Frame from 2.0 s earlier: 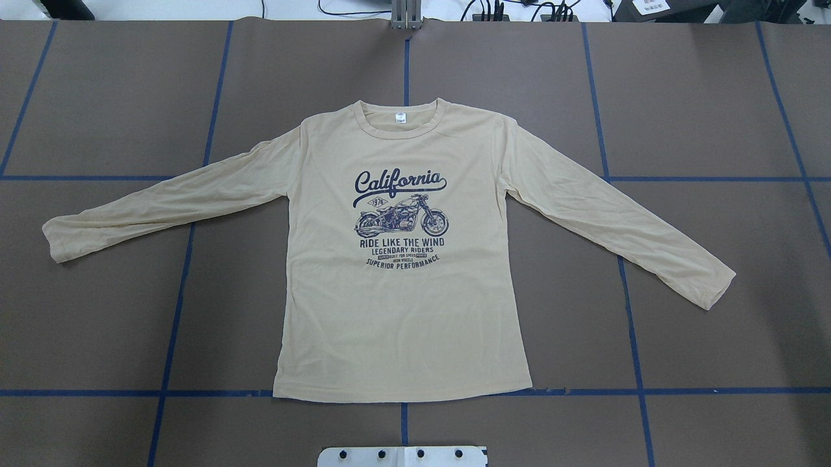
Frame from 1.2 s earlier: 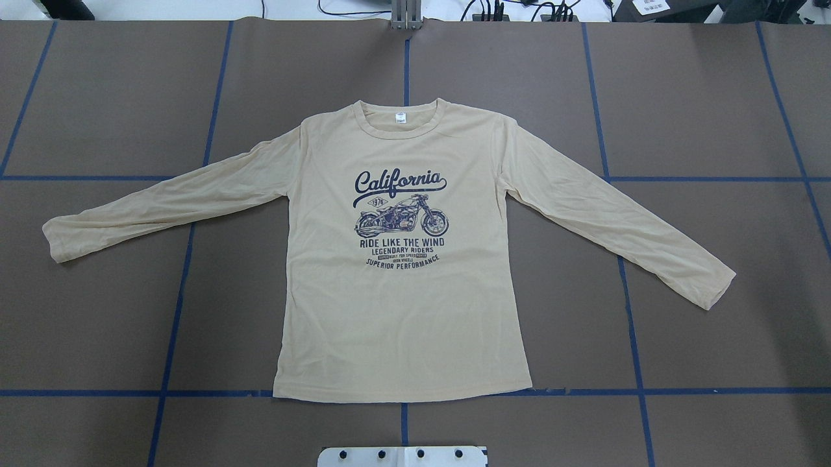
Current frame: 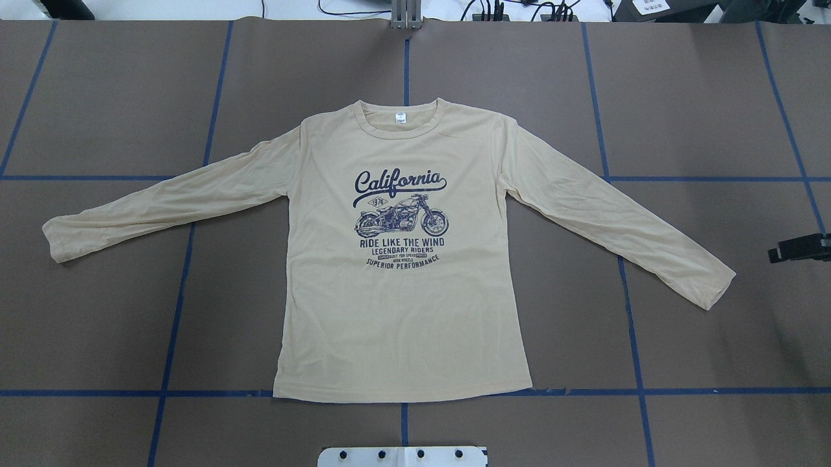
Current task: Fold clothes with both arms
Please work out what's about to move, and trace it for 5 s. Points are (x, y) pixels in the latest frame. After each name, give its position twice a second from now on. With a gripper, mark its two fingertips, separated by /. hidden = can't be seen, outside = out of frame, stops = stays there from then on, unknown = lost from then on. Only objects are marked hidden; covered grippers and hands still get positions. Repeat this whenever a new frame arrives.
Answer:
cream long-sleeved shirt: (399, 244) (399, 244) (399, 244) (399, 244) (399, 244) (399, 244) (396, 243) (389, 242) (381, 242) (373, 244) (370, 246)
robot's right gripper: (747, 256)/(794, 256) (720, 258)/(762, 260) (716, 265)/(749, 266) (713, 269)/(742, 270) (711, 270)/(737, 270) (716, 271)/(718, 271) (674, 248)/(676, 248) (548, 184)/(549, 185) (410, 119)/(411, 120) (292, 97)/(295, 98) (230, 82)/(257, 102)

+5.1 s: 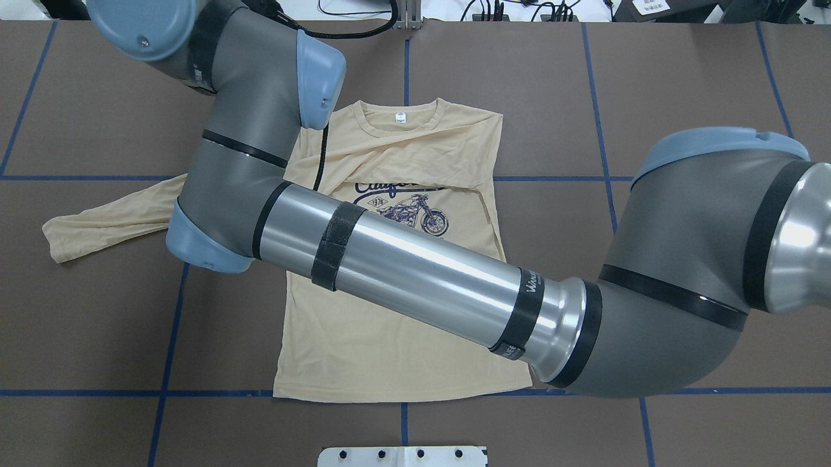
cream long-sleeved shirt: (370, 246) (370, 246) (370, 246) (370, 246) (370, 246) (370, 246) (370, 246) (370, 246) (373, 246) (379, 247) (388, 250)
robot's left gripper: outside outside outside outside (1, 223)/(30, 252) (32, 242)/(59, 269) (48, 247)/(62, 261) (54, 247)/(61, 253) (70, 241)/(70, 241) (136, 192)/(136, 192) (283, 174)/(284, 174)
robot's right gripper: (219, 70)/(255, 97) (274, 68)/(326, 100) (417, 110)/(473, 130) (560, 129)/(619, 137) (639, 157)/(697, 157) stops

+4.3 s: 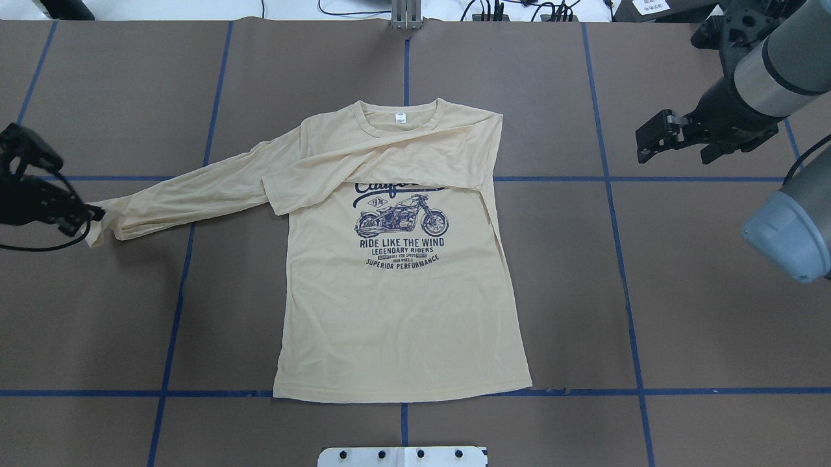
cream long-sleeved shirt: (375, 246) (384, 249) (393, 251) stops
robot's left gripper: (101, 216)/(101, 217) (227, 171)/(227, 171) (392, 172)/(393, 172) (490, 184)/(491, 184) (502, 197)/(525, 197) (475, 206)/(529, 205) (375, 260)/(428, 268) (300, 316)/(349, 328) (277, 365)/(325, 367) (266, 383)/(312, 382) (274, 399)/(310, 400)
robot's right gripper: (641, 158)/(700, 158) (640, 158)/(699, 158) (639, 157)/(698, 157) (637, 155)/(696, 156) (635, 157)/(693, 158) (586, 172)/(644, 177) (515, 226)/(571, 238) (502, 295)/(558, 308) (515, 330)/(571, 343) (519, 336)/(575, 348) (519, 336)/(575, 349)

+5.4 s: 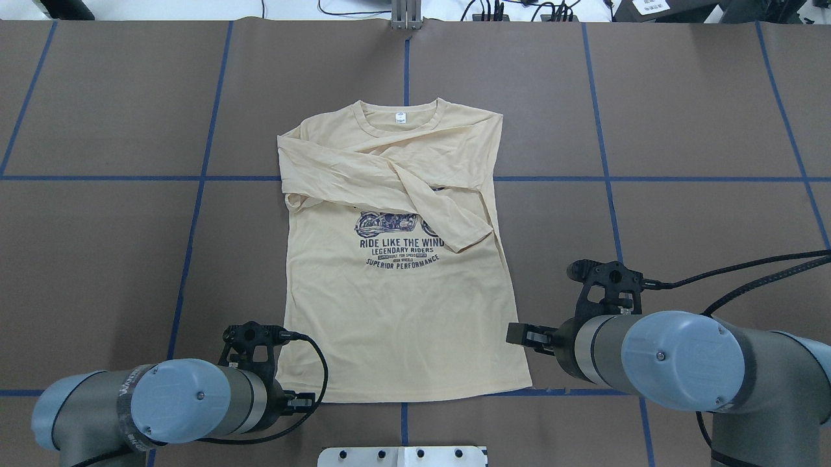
robot's left gripper: (276, 401)/(306, 402) (272, 396)/(300, 397) (272, 397)/(298, 397) (277, 398)/(296, 398) (275, 395)/(295, 396) (276, 393)/(293, 393) (278, 393)/(290, 394) (277, 393)/(289, 393) stops
robot's right gripper: (519, 336)/(574, 349) (518, 337)/(574, 349) (518, 337)/(574, 349) (518, 337)/(574, 350) (518, 337)/(574, 350) (518, 338)/(574, 350) (518, 339)/(573, 351) (518, 339)/(573, 352) (518, 341)/(573, 353) (513, 353)/(568, 364) (512, 366)/(553, 375)

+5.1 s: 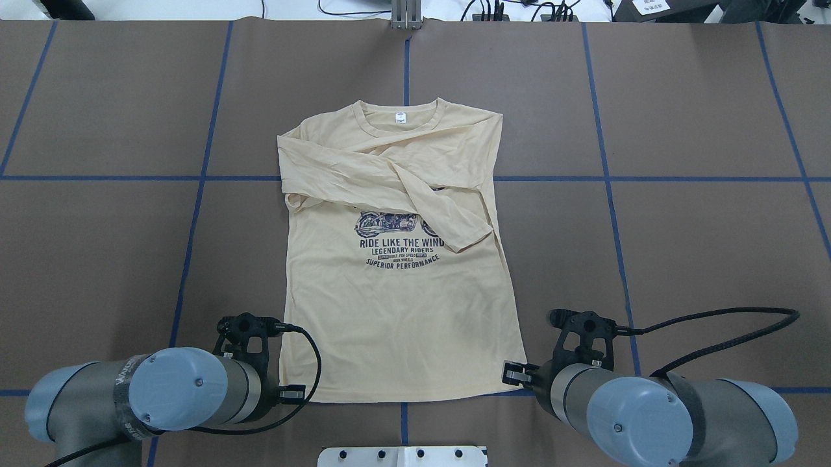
cream long-sleeved shirt: (399, 253) (399, 253) (399, 253) (399, 253) (399, 253) (399, 257) (403, 296) (405, 331) (402, 292) (400, 273) (400, 266)
robot's left gripper: (283, 394)/(284, 394) (285, 395)/(285, 395) (287, 396)/(287, 396) (287, 396)/(288, 396) (288, 396)/(288, 396) (291, 397)/(292, 397) (284, 449)/(285, 449) (262, 450)/(262, 450) (277, 303)/(278, 303) (258, 238)/(259, 238) (271, 212)/(271, 212)
robot's right gripper: (512, 368)/(547, 375) (519, 372)/(541, 377) (518, 377)/(539, 381) (518, 383)/(535, 386) (521, 384)/(525, 385) (521, 382)/(521, 382) (542, 428)/(542, 428) (549, 396)/(549, 396) (515, 264)/(515, 264) (514, 187)/(514, 187) (506, 171)/(506, 171)

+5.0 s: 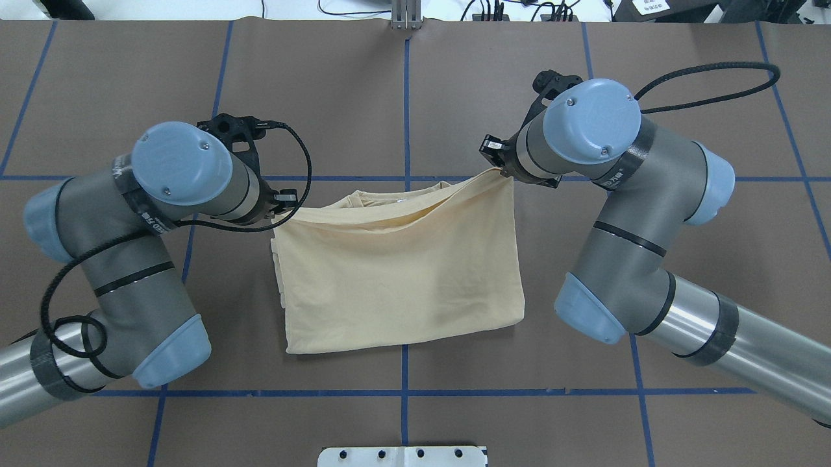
cream long-sleeved shirt: (400, 266) (401, 266) (401, 266) (401, 266) (401, 266) (401, 266) (401, 266) (401, 266) (401, 266) (388, 256) (368, 240)
robot's left gripper: (271, 213)/(271, 212) (280, 208)/(281, 208) (269, 212)/(302, 214) (260, 283)/(306, 287) (279, 330)/(321, 333) (287, 335)/(316, 336) (288, 336)/(316, 338) (296, 346)/(315, 347) (302, 347)/(302, 347) (278, 312)/(278, 312) (240, 210)/(240, 210)
robot's right gripper: (506, 171)/(506, 171) (513, 176)/(513, 176) (498, 170)/(525, 180) (489, 167)/(535, 183) stops

